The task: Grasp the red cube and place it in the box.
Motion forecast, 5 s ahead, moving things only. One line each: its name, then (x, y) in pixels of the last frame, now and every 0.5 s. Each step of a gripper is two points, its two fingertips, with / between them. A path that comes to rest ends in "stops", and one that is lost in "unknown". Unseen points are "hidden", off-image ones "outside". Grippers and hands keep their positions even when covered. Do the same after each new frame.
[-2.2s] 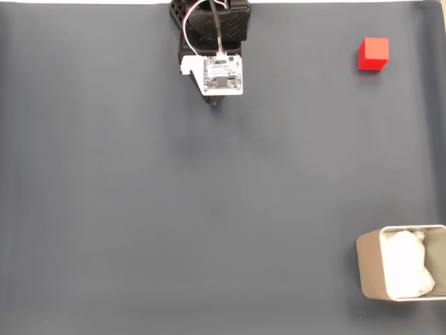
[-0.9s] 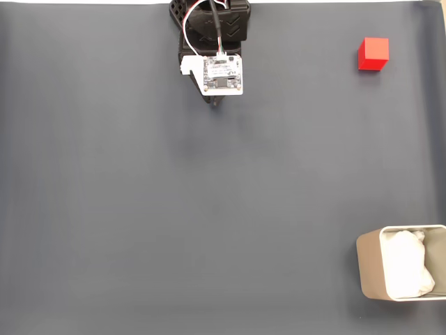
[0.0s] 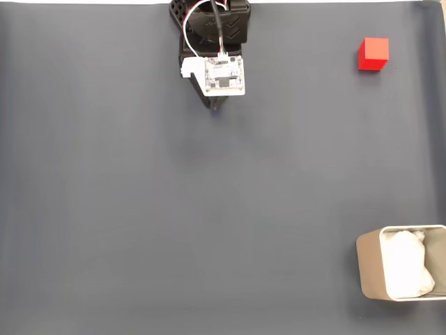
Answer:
black robot gripper: (209, 107)/(215, 110) (213, 110)/(221, 111) (217, 113)/(227, 113) (217, 120)/(226, 121) (219, 128)/(229, 129) (242, 129)/(252, 129) (288, 121)/(297, 119) (330, 98)/(337, 92) (360, 66)/(366, 58) (371, 36)/(377, 26) (371, 26)/(376, 6)

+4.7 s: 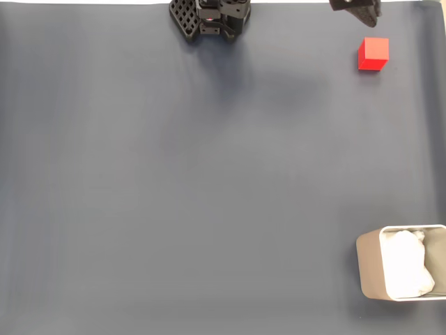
black robot gripper: (373, 27)/(378, 15) (369, 25)/(374, 0) (372, 29)/(375, 0) (372, 43)/(374, 0) (368, 58)/(371, 11) (372, 64)/(374, 17) (374, 67)/(374, 22) (372, 68)/(374, 23) (378, 67)/(378, 24) (381, 65)/(380, 23) (380, 63)/(380, 22)

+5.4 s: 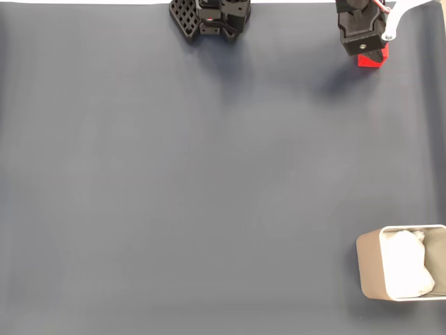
red cube: (373, 52) (373, 52) (373, 52) (372, 52) (371, 52) (374, 62) (382, 81) (401, 114) (405, 154) (415, 197) (422, 235)
black robot gripper: (380, 61)/(379, 22) (377, 63)/(377, 24) (375, 65)/(375, 27) (373, 66)/(375, 36) (371, 66)/(374, 41) (374, 76)/(379, 51) (380, 96)/(388, 70) (396, 131)/(410, 102) (396, 171)/(417, 143) (403, 215)/(428, 185) (408, 252)/(437, 222)

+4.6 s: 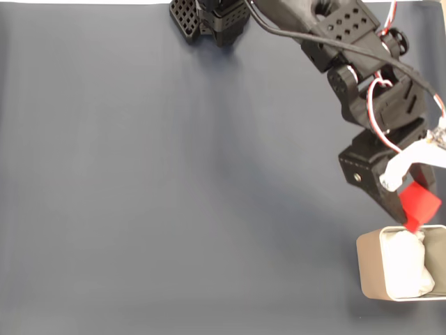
red cube: (417, 206) (423, 242) (428, 252) (433, 261) (432, 263) (431, 263) (403, 258) (406, 260) stops
black robot gripper: (405, 223)/(431, 193) (409, 259)/(438, 230) (416, 269)/(442, 239) (423, 278)/(445, 249) (421, 280)/(445, 252) (420, 280)/(445, 252) (414, 273)/(445, 232) (414, 274)/(445, 231) (417, 275)/(445, 234) (415, 276)/(433, 261) (300, 289)/(312, 286)

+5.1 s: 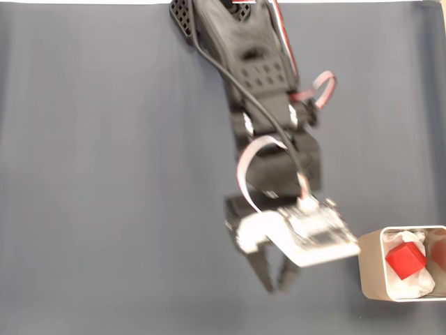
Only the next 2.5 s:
black robot gripper: (272, 292)/(282, 291) (220, 177)/(229, 177) (212, 136)/(219, 137) (208, 115)/(214, 117) (208, 107)/(214, 109) (208, 103)/(213, 105)

